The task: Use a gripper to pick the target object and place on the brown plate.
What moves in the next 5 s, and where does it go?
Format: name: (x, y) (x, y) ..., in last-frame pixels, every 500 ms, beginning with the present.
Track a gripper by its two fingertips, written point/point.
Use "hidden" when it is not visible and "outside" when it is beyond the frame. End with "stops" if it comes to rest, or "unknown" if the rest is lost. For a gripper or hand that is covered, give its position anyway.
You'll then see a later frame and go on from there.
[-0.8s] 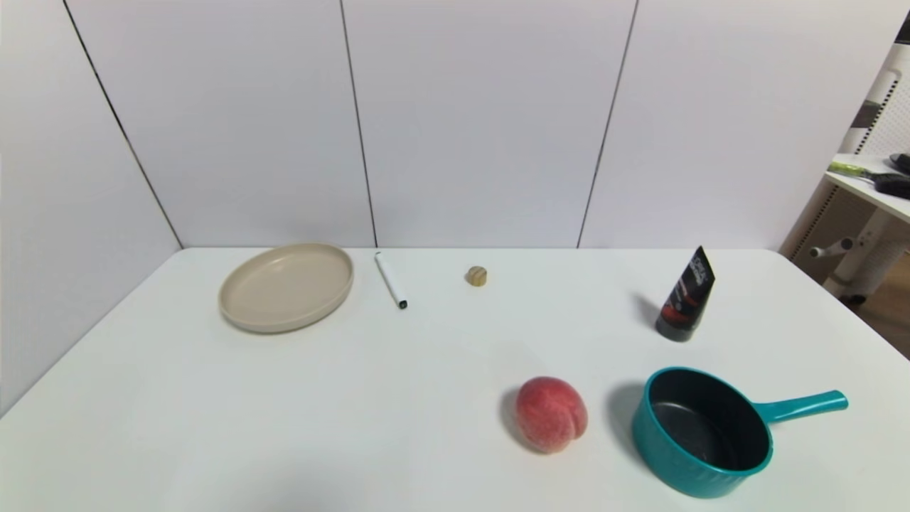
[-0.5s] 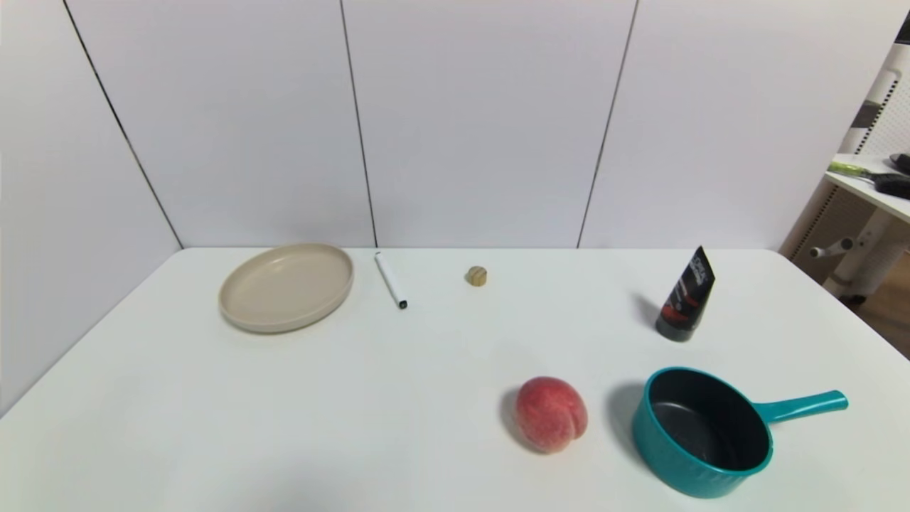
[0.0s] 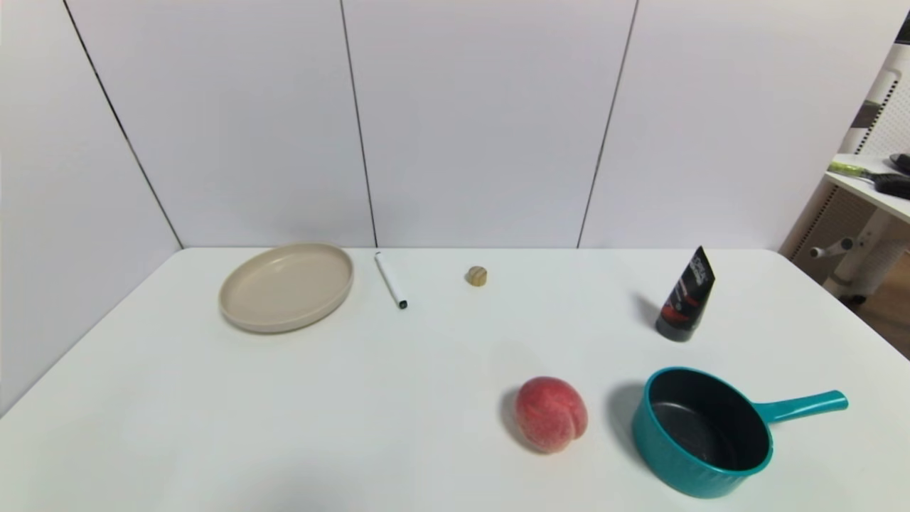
black robot gripper: outside outside (152, 267)/(150, 259) (378, 167)/(375, 159) (424, 210)/(408, 200) (471, 254)/(442, 240) (500, 284)/(461, 269) (496, 286)/(463, 274) (483, 283)/(465, 273) (432, 273)/(420, 265) (368, 262)/(358, 255)

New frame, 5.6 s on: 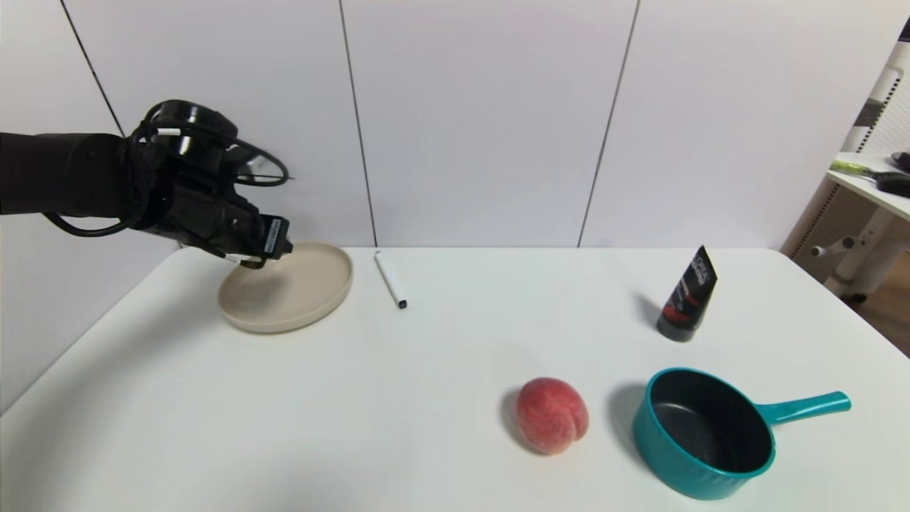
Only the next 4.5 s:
small tan striped ball: hidden (294, 269) (298, 287) stops
black robot gripper: (291, 249)/(284, 242) (300, 267)/(293, 258) (310, 258)/(300, 248) (272, 203)/(267, 196) (147, 280)/(147, 273) outside outside outside outside outside

